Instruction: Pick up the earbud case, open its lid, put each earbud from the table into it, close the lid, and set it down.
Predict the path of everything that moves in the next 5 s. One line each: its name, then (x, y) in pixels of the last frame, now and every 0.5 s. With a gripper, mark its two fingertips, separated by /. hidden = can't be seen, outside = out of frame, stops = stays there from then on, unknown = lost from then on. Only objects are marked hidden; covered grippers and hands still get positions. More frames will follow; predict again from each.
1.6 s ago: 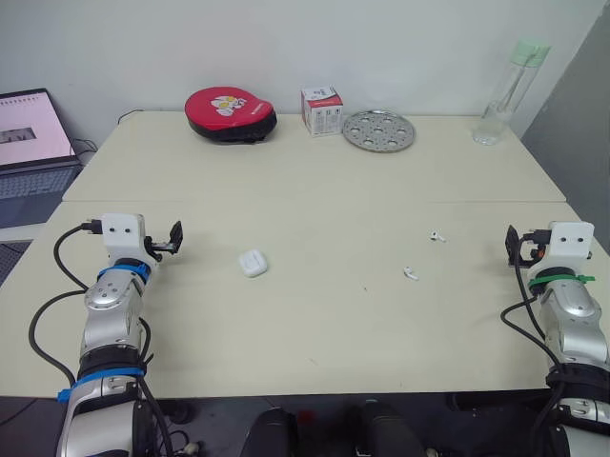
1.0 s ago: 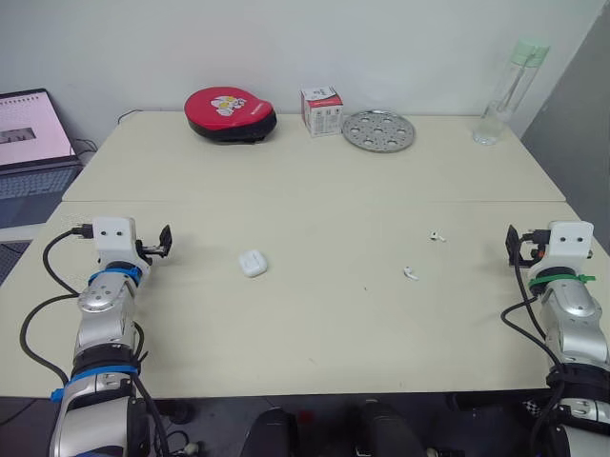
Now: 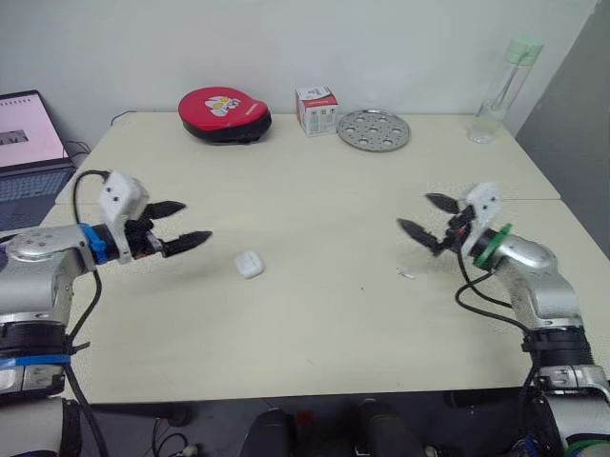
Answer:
white earbud case: (249, 265) (249, 264) (249, 264) (261, 248) (293, 215) (318, 200) (327, 199) (332, 200) (345, 204) (363, 208) (341, 228)
left gripper: (187, 205)/(213, 232) (210, 222)/(232, 248) (232, 238)/(251, 263) (260, 232)/(276, 259) (298, 197)/(307, 230) (327, 180)/(328, 217) (337, 179)/(335, 216) (342, 181)/(339, 219) (338, 185)/(338, 221) (329, 191)/(333, 222) (334, 206)/(335, 233)
right gripper: (396, 220)/(425, 195) (372, 239)/(393, 209) (348, 259)/(361, 223) (337, 258)/(348, 223) (342, 234)/(356, 212) (336, 225)/(350, 215) (327, 222)/(342, 213) (324, 216)/(338, 206) (336, 217)/(348, 206) (359, 221)/(367, 209) (342, 236)/(348, 223)

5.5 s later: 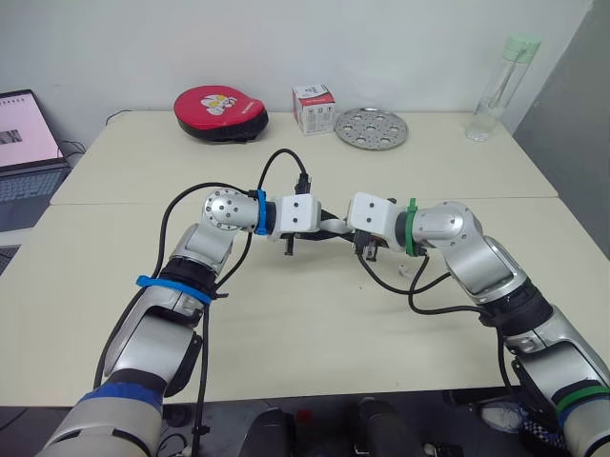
white earbud case: (335, 227) (327, 218) (317, 218) (321, 227) (314, 184) (315, 187) (317, 190) (320, 206) (317, 209) (318, 208) (321, 203)
white earbud: (405, 271) (405, 271) (405, 271) (405, 271) (413, 274) (427, 278) (442, 281) (529, 317) (545, 328) (541, 327) (498, 297)
left gripper: (338, 219)/(340, 234) (326, 211)/(334, 227) (320, 215)/(326, 224) (324, 226)/(330, 235) (313, 184)/(325, 193) (314, 187)/(327, 196) (316, 191)/(329, 198) (320, 206)/(332, 213) (316, 209)/(329, 217) (317, 208)/(329, 216) (320, 203)/(332, 211)
right gripper: (336, 234)/(344, 221) (343, 243)/(352, 206) (339, 221)/(362, 190) (325, 206)/(351, 183) (393, 238)/(417, 213) (413, 259)/(428, 242) (433, 280)/(439, 270) (523, 322)/(527, 314) (539, 334)/(543, 326) (538, 332)/(541, 323) (494, 301)/(497, 293)

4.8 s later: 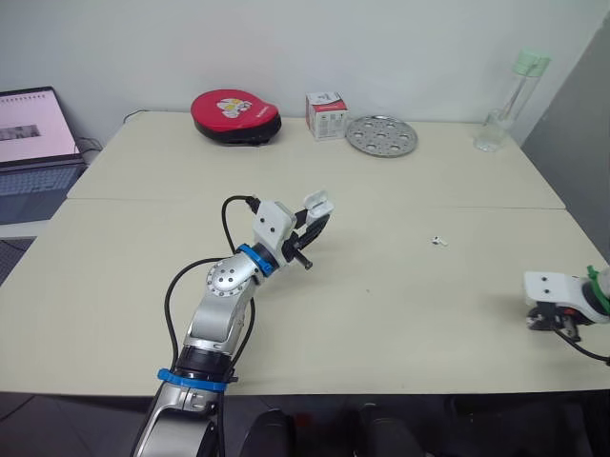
white earbud case: (318, 208) (324, 196) (330, 185) (333, 184) (331, 189) (327, 193) (325, 193) (325, 196) (322, 202) (318, 206) (323, 200)
white earbud: (531, 321) (448, 260) (366, 199) (329, 184) (327, 192) (324, 196) (322, 196) (322, 198) (319, 205) (315, 209) (321, 202)
white earbud: (439, 241) hidden hidden hidden (441, 238) (435, 234) (435, 235) (464, 258) (536, 323) (543, 333) (416, 198)
left gripper: (317, 208)/(330, 215) (323, 197)/(335, 205) (329, 186)/(341, 195) (331, 185)/(344, 195) (329, 189)/(343, 197) (325, 193)/(339, 201) (324, 193)/(337, 201) (324, 197)/(337, 205) (321, 203)/(334, 211) (317, 207)/(331, 215) (322, 201)/(336, 208)
right gripper: (528, 327)/(530, 317) (443, 264)/(449, 257) (359, 201)/(367, 196) (336, 170)/(347, 166) (392, 152)/(400, 147) (421, 240)/(434, 227) (424, 239)/(433, 231) (458, 262)/(464, 256) (531, 329)/(536, 320) (538, 340)/(541, 330) (409, 199)/(415, 192)

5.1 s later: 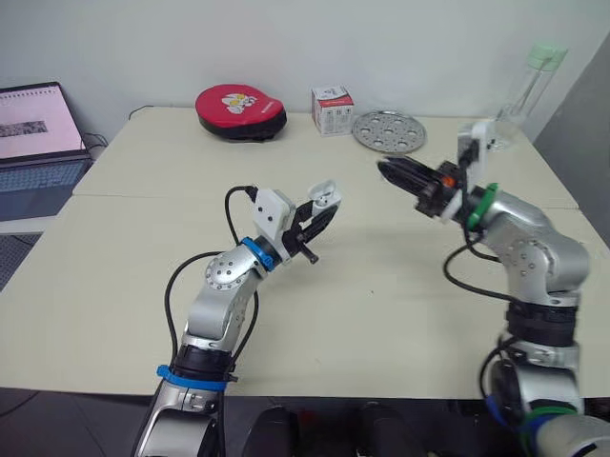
white earbud case: (325, 198) (334, 197) (337, 197) (339, 197) (339, 196) (349, 209) (354, 211) (352, 209) (351, 207) (351, 206) (350, 201)
white earbud: (322, 200) (330, 199) (333, 199) (335, 199) (335, 198) (345, 210) (349, 212) (347, 210) (346, 208) stops
white earbud: (384, 165) (360, 174) (346, 185) (349, 185) (353, 189) (364, 203) (368, 206) (365, 204) (364, 200) (364, 197) (366, 195)
left gripper: (323, 199)/(337, 207) (331, 198)/(347, 206) (335, 198)/(351, 206) (337, 198)/(353, 206) (337, 198)/(353, 206) (345, 209)/(361, 220) (349, 211)/(365, 222) (347, 209)/(363, 219) (347, 208)/(364, 218) (348, 207)/(365, 218) (347, 203)/(364, 213)
right gripper: (376, 164)/(384, 158) (353, 174)/(362, 169) (341, 185)/(349, 178) (343, 186)/(352, 178) (345, 193)/(358, 184) (384, 190)/(391, 185) (389, 183)/(397, 179) (376, 190)/(389, 183) (361, 196)/(373, 189) stops

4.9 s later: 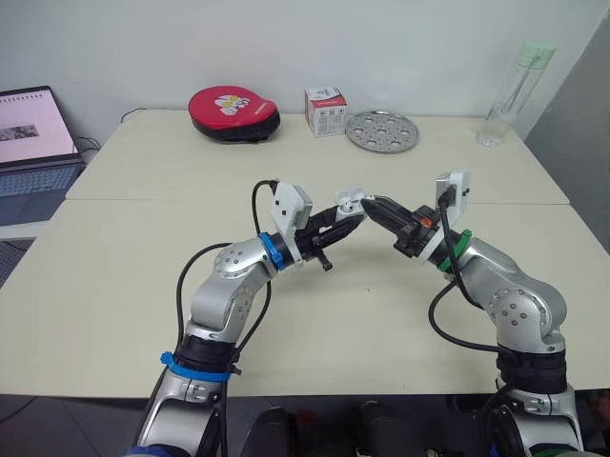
white earbud case: (350, 205) (350, 189) (351, 186) (351, 185) (350, 182) (351, 183) (353, 187) (323, 193) (294, 199) stops
white earbud: (345, 207) (347, 191) (348, 189) (348, 189) (348, 186) (349, 187) (350, 189) (320, 196) (291, 202) stops
white earbud: (366, 199) (366, 181) (366, 178) (365, 175) (365, 172) (375, 206) (392, 267) (400, 264) (408, 262) (409, 262) (415, 263)
left gripper: (347, 206)/(364, 216) (347, 191)/(364, 199) (349, 189)/(365, 196) (349, 189)/(364, 195) (348, 186)/(365, 192) (349, 186)/(365, 192) (350, 189)/(366, 195) (321, 194)/(336, 201) (292, 200)/(307, 207) stops
right gripper: (360, 200)/(373, 195) (359, 182)/(371, 178) (359, 178)/(370, 174) (358, 175)/(369, 171) (358, 172)/(369, 167) (363, 161)/(376, 158) (372, 145)/(387, 145) (396, 191)/(409, 186) (419, 238)/(431, 227) (405, 247)/(410, 242) (411, 255)/(417, 251)

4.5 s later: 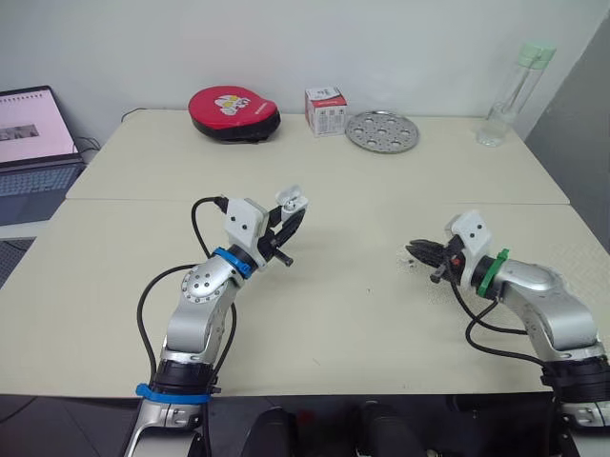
white earbud case: (292, 203) (295, 202) (299, 201) (302, 202) (305, 203) (307, 203) (306, 207) (306, 208) (307, 207) (309, 208) (317, 211)
white earbud: (289, 206) (292, 205) (296, 204) (299, 204) (302, 205) (305, 206) (303, 209) (303, 210) (304, 210) (306, 211) (314, 214)
white earbud: (409, 262) (415, 263) (422, 265) hidden hidden (481, 290) (483, 291) (485, 292) (483, 294) (486, 303) (487, 303)
left gripper: (290, 204)/(305, 210) (293, 203)/(308, 209) (297, 202)/(311, 208) (300, 202)/(315, 209) (303, 204)/(318, 210) (306, 204)/(320, 210) (304, 208)/(319, 214) (304, 208)/(318, 215) (305, 208)/(319, 213) (307, 209)/(321, 215) (315, 211)/(329, 218)
right gripper: (405, 247)/(410, 242) (411, 255)/(417, 251) (417, 263)/(423, 259) (430, 268)/(445, 264) (448, 270)/(478, 267) (443, 272)/(451, 263) (444, 279)/(447, 273) (462, 283)/(465, 278) (479, 287)/(482, 282) (488, 297)/(495, 289) (483, 300)/(504, 283)

